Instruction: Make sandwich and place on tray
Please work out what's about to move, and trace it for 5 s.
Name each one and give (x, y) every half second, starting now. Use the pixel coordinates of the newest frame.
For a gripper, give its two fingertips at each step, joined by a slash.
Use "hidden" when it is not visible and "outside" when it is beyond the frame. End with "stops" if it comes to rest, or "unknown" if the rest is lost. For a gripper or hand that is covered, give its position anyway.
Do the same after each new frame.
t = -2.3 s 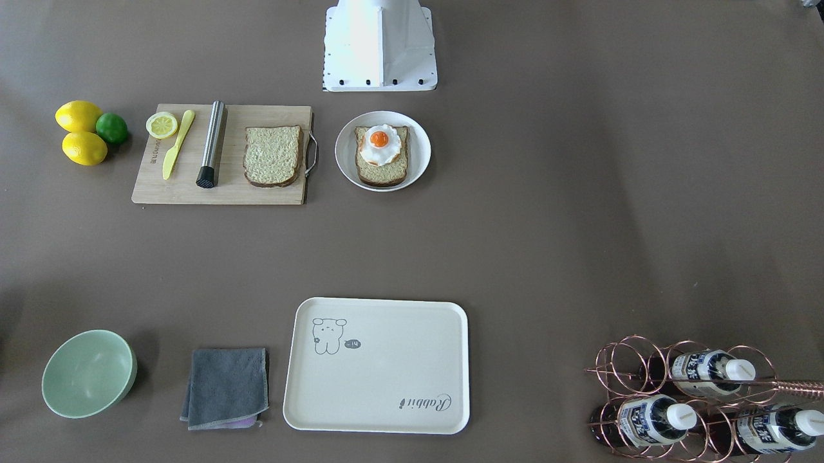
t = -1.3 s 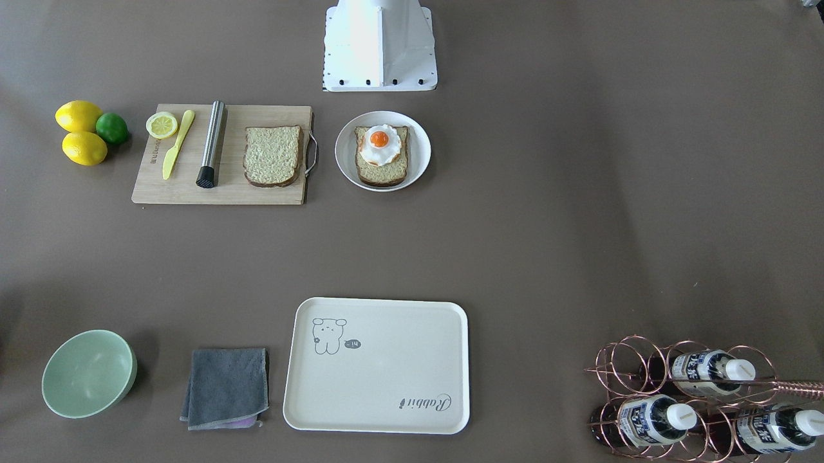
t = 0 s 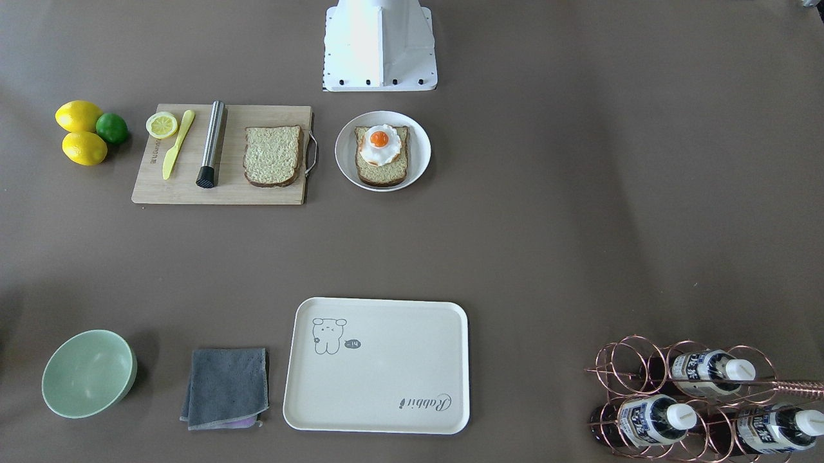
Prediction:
robot's left gripper: outside outside outside outside outside/(823, 159) outside/(784, 168) (798, 194)/(753, 176) stops
robot's right gripper: outside outside outside outside outside outside (142, 179)/(97, 185) (232, 157)/(194, 163) (261, 147)/(231, 153) (262, 150)/(239, 155) (263, 154)/(242, 158)

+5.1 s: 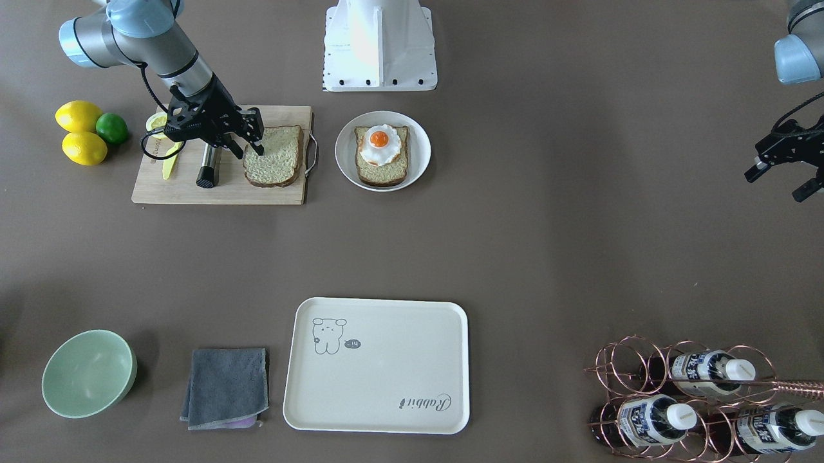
plain bread slice: (273, 156) (272, 156) (271, 156) (273, 156) (314, 141) (355, 125) (369, 127) (380, 132) (388, 136) (386, 138) (383, 141)
robot's right gripper: (263, 154)/(243, 158) (258, 157)/(257, 157) (259, 150)/(258, 150) (246, 150)/(245, 150) (276, 142)/(275, 142) (333, 119)/(332, 120) (363, 110)/(362, 110) (366, 119)/(365, 119) (369, 129)/(368, 130) (368, 132)/(367, 132) (364, 134)/(363, 134)

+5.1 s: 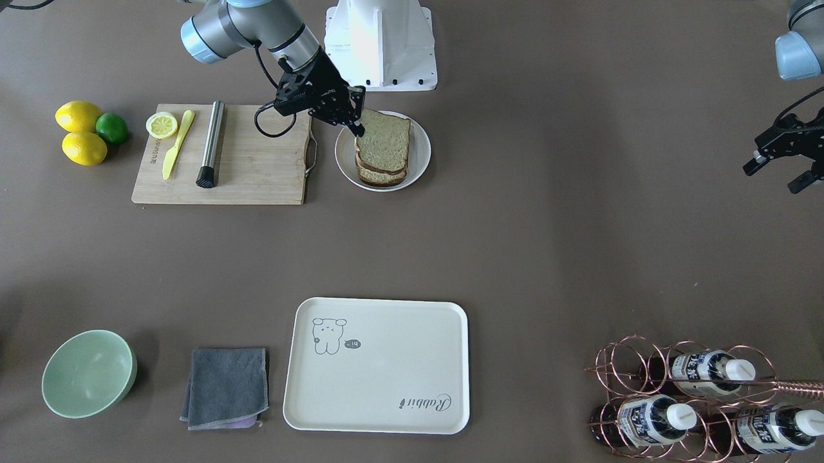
robot's left gripper: (791, 189)/(748, 172) (791, 189)/(748, 172) (790, 188)/(748, 171) (784, 179)/(743, 162) (731, 169)/(692, 152) (625, 173)/(585, 159) (542, 168)/(502, 155) (481, 156)/(440, 144) (479, 160)/(439, 150) (464, 157)/(427, 148) (452, 159)/(424, 150)
robot's right gripper: (363, 135)/(362, 135) (363, 136)/(361, 137) (369, 134)/(352, 140) (356, 145)/(320, 155) (305, 173)/(263, 175) (222, 193)/(174, 193) (91, 182)/(37, 186) outside outside stops

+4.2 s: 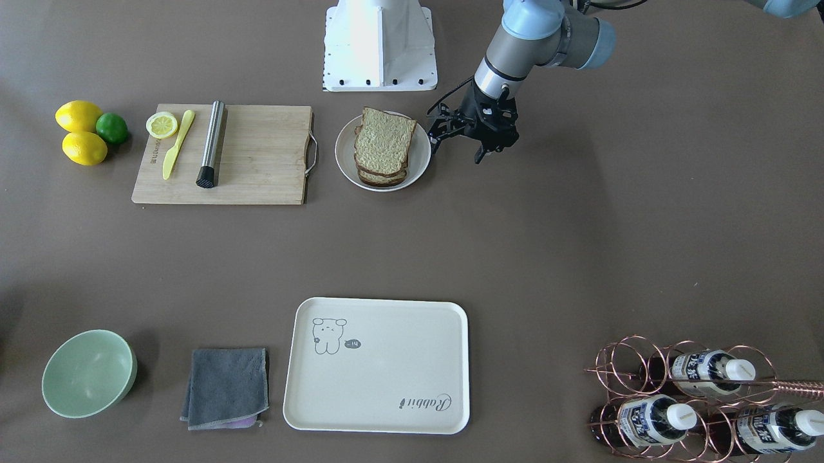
plain bread slice: (385, 143) (385, 143) (385, 143) (385, 143) (385, 143) (385, 143) (388, 153) (391, 165) (392, 188) (382, 252) (372, 316)
round white plate: (382, 150) (382, 150) (382, 150) (382, 150) (382, 150) (382, 150) (387, 163) (392, 177) (394, 202) (387, 265) (380, 328)
brown-crusted bread slice: (381, 156) (381, 156) (381, 156) (381, 156) (381, 156) (381, 156) (385, 168) (388, 182) (390, 207) (383, 269) (377, 330)
robot's left gripper: (476, 161)/(436, 152) (459, 156)/(426, 147) (451, 159)/(423, 150) (443, 155)/(424, 149) (437, 150)/(420, 144) (432, 148)/(424, 145) (431, 149)/(429, 149) (443, 161)/(441, 161) (448, 203)/(446, 202) (436, 270)/(434, 270) (426, 332)/(424, 332)

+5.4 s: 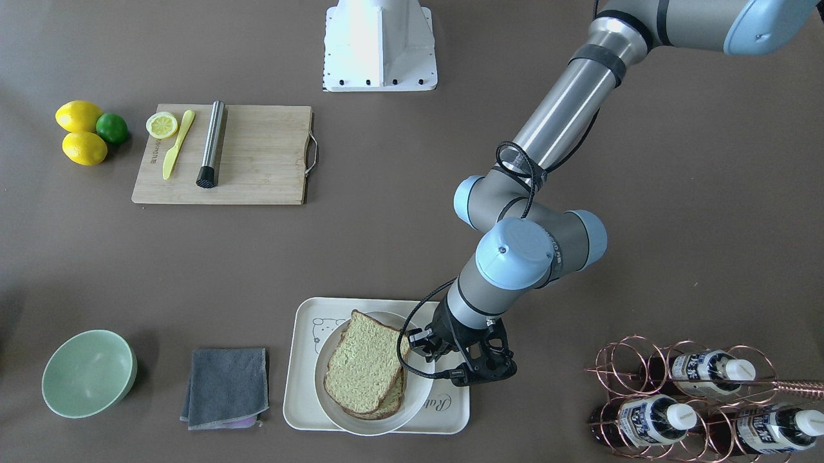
robot's left gripper: (432, 355)/(430, 355) (439, 356)/(421, 358) (469, 342)/(422, 345) (517, 262)/(471, 263) (662, 192)/(614, 184) outside/(781, 165) outside outside outside outside outside

